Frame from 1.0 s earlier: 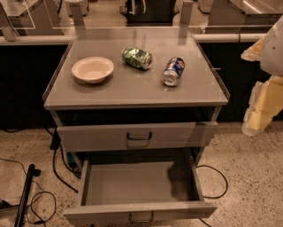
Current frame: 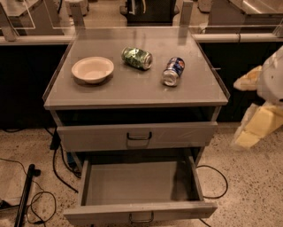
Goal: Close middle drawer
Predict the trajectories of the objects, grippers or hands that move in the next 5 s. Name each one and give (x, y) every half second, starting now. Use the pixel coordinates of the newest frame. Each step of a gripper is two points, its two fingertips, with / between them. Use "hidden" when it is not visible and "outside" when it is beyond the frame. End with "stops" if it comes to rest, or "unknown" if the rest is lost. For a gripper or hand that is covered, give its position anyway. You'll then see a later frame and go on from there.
robot gripper with yellow fingers: (234, 85)/(234, 146) (219, 127)/(221, 157) (213, 153)/(215, 160) (212, 157)/(214, 164) (207, 163)/(208, 170) (203, 174)/(204, 180) (200, 184)/(201, 190) (195, 194)/(197, 199) (190, 202)/(191, 207) (189, 207)/(190, 212) (185, 210)/(186, 215)

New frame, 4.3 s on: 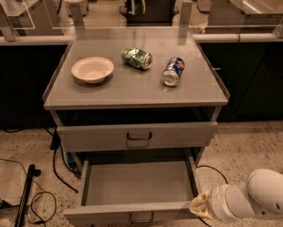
grey drawer with black handle: (139, 185) (139, 185) (139, 185) (139, 185) (139, 185) (139, 185) (139, 185) (139, 185) (139, 174) (139, 160) (139, 156)
robot gripper with yellow fingers: (190, 206)/(191, 211) (186, 209)/(187, 214) (182, 212)/(183, 217) (179, 215)/(180, 220) (177, 217)/(179, 222) (176, 218)/(178, 223) (176, 219)/(177, 223) (176, 214)/(180, 225) (173, 201)/(176, 225) (167, 188)/(168, 218) (162, 181)/(162, 189)

